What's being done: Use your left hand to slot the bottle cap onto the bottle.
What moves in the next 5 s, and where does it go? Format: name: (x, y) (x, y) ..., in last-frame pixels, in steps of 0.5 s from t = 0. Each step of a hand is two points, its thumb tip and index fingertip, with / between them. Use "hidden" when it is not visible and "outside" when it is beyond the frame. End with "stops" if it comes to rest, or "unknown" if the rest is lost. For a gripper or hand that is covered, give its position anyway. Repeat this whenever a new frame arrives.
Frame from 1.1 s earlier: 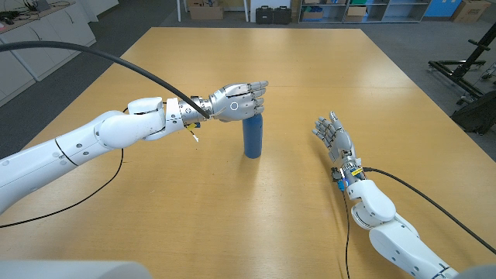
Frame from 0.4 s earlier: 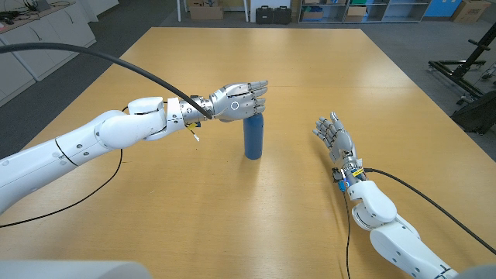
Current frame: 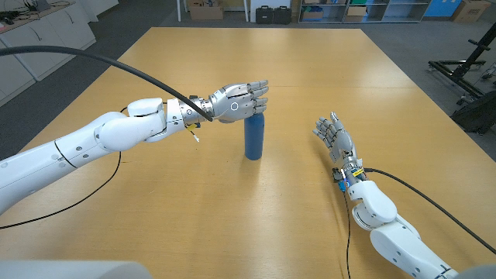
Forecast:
left robot hand: (250, 108)/(265, 108) (250, 108)/(267, 106) (251, 108)/(270, 106) (250, 107)/(271, 104) (248, 105)/(269, 96) (245, 103)/(264, 88) (237, 100)/(246, 79) (229, 96)/(229, 71) (218, 96)/(212, 75) (203, 91)/(197, 78) (200, 95)/(201, 90)
right robot hand: (332, 112)/(320, 118) (332, 112)/(320, 118) (332, 113)/(321, 119) (332, 113)/(320, 119) (331, 114)/(319, 119) (330, 114)/(318, 120) (328, 112)/(316, 118) (325, 111)/(314, 116) (320, 110)/(309, 116) (320, 107)/(309, 113) (319, 104)/(308, 110)

